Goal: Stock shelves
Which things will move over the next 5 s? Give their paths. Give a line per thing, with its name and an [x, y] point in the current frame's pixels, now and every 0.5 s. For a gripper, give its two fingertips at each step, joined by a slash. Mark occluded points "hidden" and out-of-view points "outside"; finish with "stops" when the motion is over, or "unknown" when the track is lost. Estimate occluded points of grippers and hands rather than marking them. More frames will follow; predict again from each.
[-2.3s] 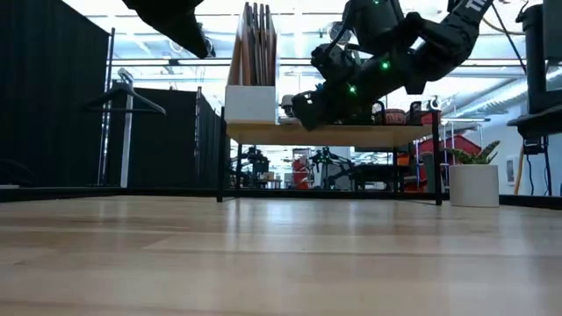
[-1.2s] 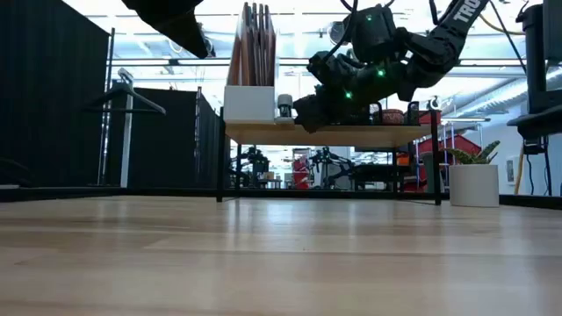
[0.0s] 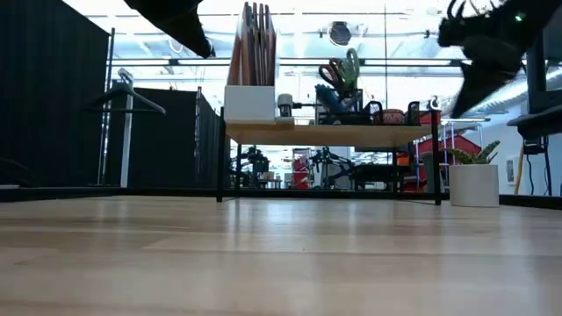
small plant in white pot: [474, 178] [474, 178] [474, 178] [474, 178] [474, 178] [474, 178] [479, 178] [487, 174] [485, 162] [429, 153] [372, 159]
left gripper: [205, 58]/[210, 55] [191, 64]/[196, 61] [172, 59]/[178, 57] [157, 55]/[162, 52] stops
right gripper: [450, 117]/[456, 117] [471, 138]/[476, 140] [465, 151]/[471, 154] [460, 163]/[467, 166] [458, 167]/[464, 171] [460, 170]/[466, 174] [467, 174]/[473, 177] [474, 169]/[481, 172] [476, 156]/[482, 159] [424, 146]/[429, 147] [370, 152]/[374, 153]

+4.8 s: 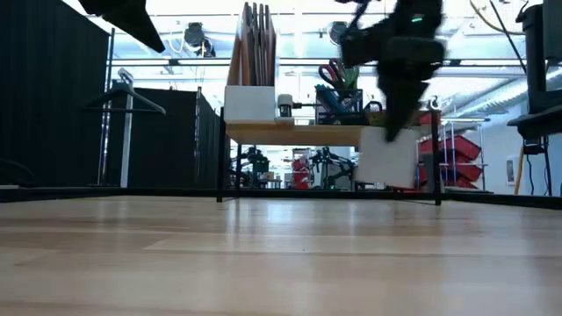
small plant in white pot: [387, 148] [349, 175] [340, 175] [339, 176] [339, 176] [339, 176] [338, 177] [336, 177] [334, 177] stops
left gripper: [159, 53]/[164, 50] [158, 53]/[163, 50] [158, 53]/[163, 50] [158, 54]/[163, 51] [158, 54]/[163, 51] [158, 53]/[163, 51] [159, 53]/[164, 50] [160, 53]/[165, 50] [160, 53]/[165, 50] [160, 53]/[165, 50] [170, 50]/[177, 45]
right gripper: [385, 141]/[390, 141] [348, 168]/[350, 169] [340, 168]/[342, 169] [346, 149]/[350, 151] [354, 137]/[360, 138] [343, 166]/[352, 174] [328, 163]/[340, 198] [316, 164]/[332, 194] [318, 170]/[334, 196] [319, 175]/[335, 199] [335, 172]/[350, 191]

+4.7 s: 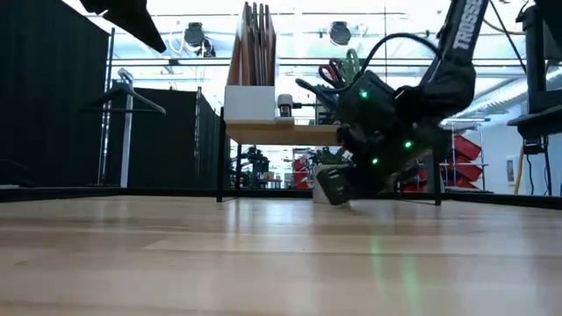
green scissors: [349, 80] [349, 80] [349, 80] [349, 80] [349, 80] [349, 80] [349, 80] [349, 80] [350, 80] [348, 65] [366, 39]
left gripper: [160, 53]/[165, 50] [177, 47]/[184, 42] [194, 42]/[203, 34] [212, 37]/[222, 26] [252, 74]/[267, 62] [271, 84]/[284, 76] [267, 67]/[278, 60] [257, 55]/[267, 51] stops
right gripper: [320, 177]/[335, 200] [345, 168]/[360, 184] [369, 158]/[385, 169] [394, 148]/[410, 153] [380, 139]/[385, 143] [364, 123]/[371, 129] [361, 61]/[374, 67] [357, 35]/[371, 40] [344, 54]/[353, 59] [341, 42]/[347, 46] outside

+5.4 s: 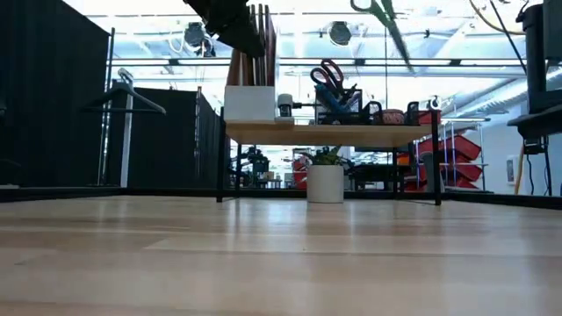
green scissors: [385, 22] [441, 90] [467, 142] [461, 188] [443, 207] stops
red and black scissors: [335, 87] [335, 87] [335, 87] [335, 87] [335, 87] [335, 87] [335, 87] [335, 86] [335, 86] [346, 70] [373, 31]
right gripper: outside [406, 69]/[411, 72] [426, 124]/[431, 126] [430, 125]/[436, 128] [399, 86]/[408, 88] [350, 35]/[360, 37] [335, 42]/[341, 45] [326, 60]/[332, 63] [320, 73]/[326, 75] [320, 72]/[325, 75] outside

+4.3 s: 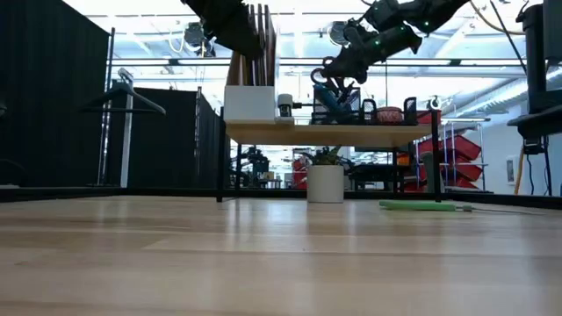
red and black scissors: [335, 85] [363, 46] [390, 8] [423, 91] [435, 159] [441, 185] [444, 197] [452, 200] [459, 201] stops
right gripper: [320, 72]/[325, 75] outside outside [385, 102]/[390, 104] [390, 157]/[396, 160] [393, 187]/[399, 190] [387, 177]/[394, 180] [364, 107]/[369, 109] [351, 54]/[360, 58] [349, 57]/[358, 62] [348, 72]/[357, 77]

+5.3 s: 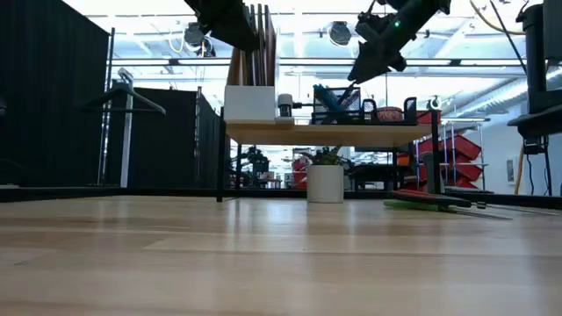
black pen: [340, 101] [340, 101] [340, 91] [342, 58] [366, 36] [407, 43] hidden hidden hidden hidden hidden
right gripper: [348, 79]/[357, 83] [349, 81]/[354, 84] [348, 70]/[352, 73] [347, 52]/[350, 54] outside outside outside outside outside [355, 38]/[362, 41] [336, 55]/[345, 60]

